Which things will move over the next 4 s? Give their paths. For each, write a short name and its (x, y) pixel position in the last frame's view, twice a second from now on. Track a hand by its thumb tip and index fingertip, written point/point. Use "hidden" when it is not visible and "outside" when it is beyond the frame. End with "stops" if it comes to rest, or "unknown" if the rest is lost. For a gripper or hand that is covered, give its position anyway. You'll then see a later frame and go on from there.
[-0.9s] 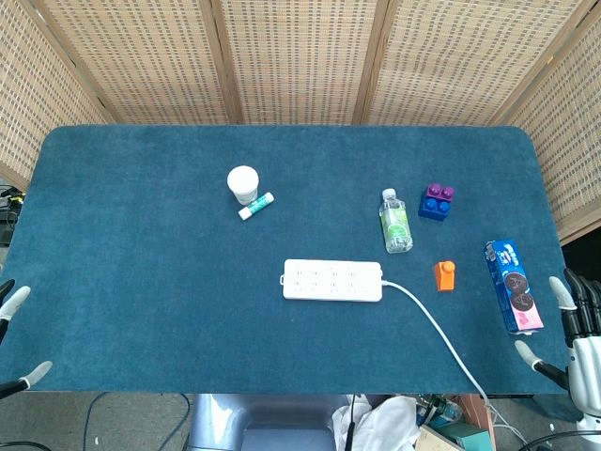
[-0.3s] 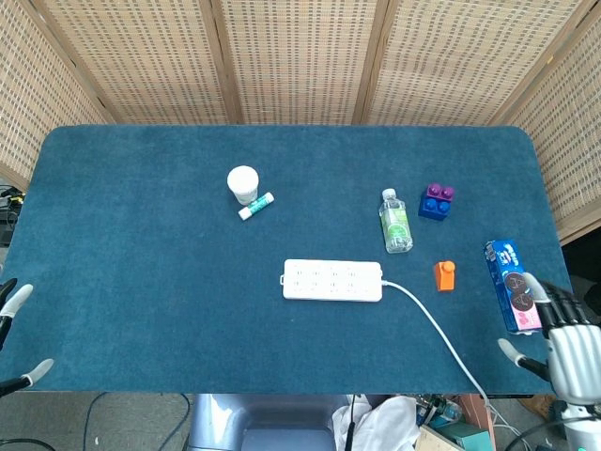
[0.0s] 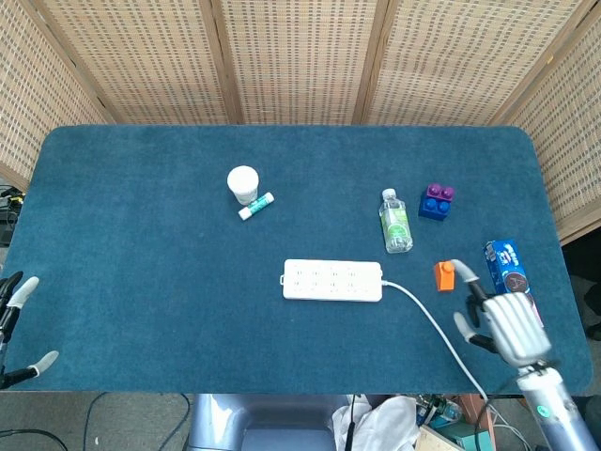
left robot hand: (57, 352)/(38, 278) (63, 346)/(45, 272) (65, 344)/(49, 271) (66, 345)/(50, 272) (66, 345)/(50, 272) (65, 345)/(49, 272) (62, 347)/(45, 273) (60, 350)/(40, 276) (57, 352)/(38, 278)
right robot hand: (456, 314)/(453, 261) (391, 291)/(374, 279) (377, 288)/(363, 278) (379, 289)/(366, 279) (377, 290)/(366, 281) (377, 290)/(365, 283) (382, 280)/(368, 268) (418, 299)/(413, 264) (468, 338)/(480, 272)

